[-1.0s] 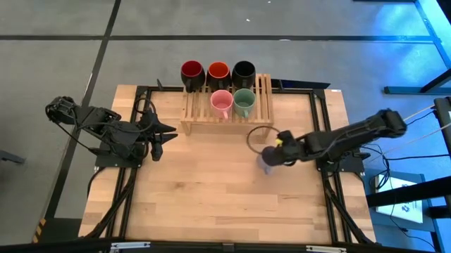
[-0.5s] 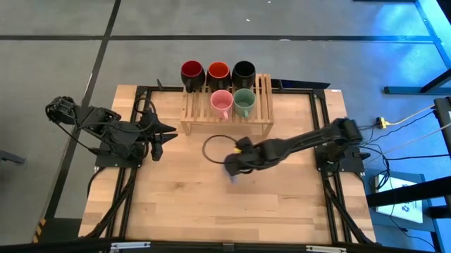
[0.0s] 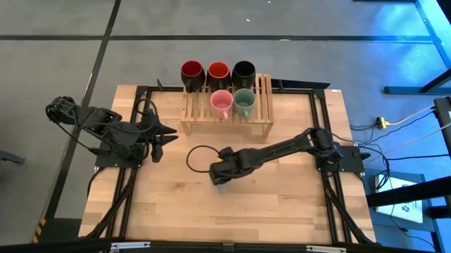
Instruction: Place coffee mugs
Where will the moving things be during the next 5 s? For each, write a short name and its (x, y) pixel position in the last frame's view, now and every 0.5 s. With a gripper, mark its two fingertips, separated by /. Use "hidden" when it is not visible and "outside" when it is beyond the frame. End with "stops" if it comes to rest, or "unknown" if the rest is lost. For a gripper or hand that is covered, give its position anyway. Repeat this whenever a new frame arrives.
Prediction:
lavender mug: (221, 177) (219, 178) (219, 178) (219, 178) (219, 178) (219, 178) (218, 174) (214, 158) (210, 141) (204, 123) (198, 109)
robot's left gripper: (177, 132)/(179, 137) (180, 135)/(181, 140) (190, 147)/(192, 150) (212, 167)/(214, 169) (210, 169)/(215, 173) (208, 168)/(212, 172) (211, 169)/(212, 171) (211, 169)/(211, 170) (199, 149)/(200, 149) (197, 113)/(197, 114) (187, 99)/(188, 100)
robot's right gripper: (226, 170)/(226, 170) (223, 173)/(227, 172) (241, 182)/(244, 173) (277, 179)/(280, 172) (281, 184)/(284, 177) (280, 183)/(282, 176) (278, 181)/(281, 174) stops

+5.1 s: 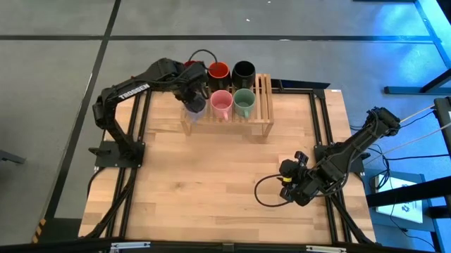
robot's left gripper: (188, 99)/(189, 100) (192, 96)/(193, 96) (192, 96)/(193, 97) (190, 93)/(195, 97) (185, 96)/(188, 103) (185, 123)/(186, 130) (183, 139)/(183, 139) (186, 142)/(186, 143) (182, 148)/(182, 149) stops
robot's right gripper: (277, 178)/(280, 172) (277, 178)/(280, 172) (275, 180)/(278, 174) (276, 182)/(278, 175) (276, 182)/(279, 176) (278, 170)/(280, 165) (285, 152)/(285, 152) (288, 148)/(288, 148) (286, 151)/(286, 150) (287, 152)/(286, 152) (286, 148)/(286, 148)

